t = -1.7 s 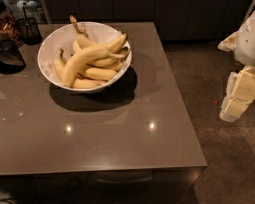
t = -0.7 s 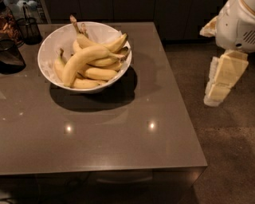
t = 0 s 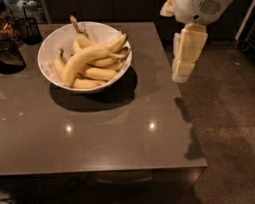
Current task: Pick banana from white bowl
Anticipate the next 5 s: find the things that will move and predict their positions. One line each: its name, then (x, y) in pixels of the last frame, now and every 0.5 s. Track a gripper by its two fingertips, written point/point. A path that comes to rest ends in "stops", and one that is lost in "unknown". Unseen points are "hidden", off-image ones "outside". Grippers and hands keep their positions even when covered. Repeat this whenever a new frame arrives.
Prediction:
robot gripper: (179, 80)/(162, 14) (169, 76)/(152, 10) (148, 71)/(129, 10) (129, 68)/(106, 12) (116, 63)/(93, 14) (103, 56)/(83, 16) (93, 55)/(75, 19) (88, 58)/(72, 23) (87, 61)/(72, 30) (85, 65)/(73, 38) (83, 68)/(72, 43)

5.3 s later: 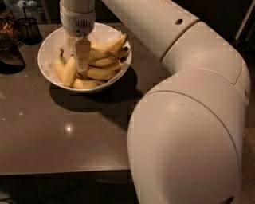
yellow banana: (85, 59) (85, 59) (85, 59) (85, 59) (85, 59) (86, 58) (88, 54) (84, 52) (76, 48) (69, 50) (65, 54)
robot gripper: (82, 71)/(71, 46) (82, 72)/(71, 49) (81, 73)/(71, 53) (79, 72)/(71, 56) (79, 70)/(72, 57) (79, 66)/(73, 54) (81, 57)/(75, 46) (78, 55)/(73, 43) (73, 49)/(69, 38) (67, 52)/(64, 40) (66, 54)/(64, 43)

